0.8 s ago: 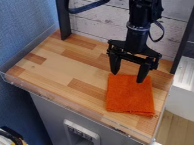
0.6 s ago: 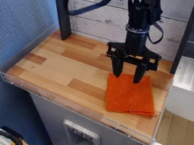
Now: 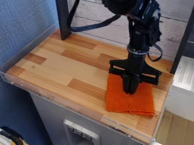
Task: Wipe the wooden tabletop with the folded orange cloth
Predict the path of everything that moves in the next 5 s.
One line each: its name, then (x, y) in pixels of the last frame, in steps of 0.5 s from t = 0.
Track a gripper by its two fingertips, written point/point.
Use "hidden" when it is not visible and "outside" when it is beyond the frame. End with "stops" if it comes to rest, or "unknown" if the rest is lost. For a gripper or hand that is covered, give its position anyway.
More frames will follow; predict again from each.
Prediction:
orange cloth: (130, 94) (128, 93) (116, 87) (96, 79) (75, 72) (65, 71) (76, 71) (118, 66) (148, 64) (157, 62) (161, 59)
black robot gripper: (127, 93)/(131, 94) (127, 97)/(131, 98) (114, 91)/(118, 92) (94, 82)/(97, 83) (73, 75)/(76, 76) (62, 72)/(67, 74) (66, 64)/(78, 67) (101, 50)/(120, 56) (128, 46)/(150, 52) (143, 45)/(166, 51) (149, 41)/(173, 47)

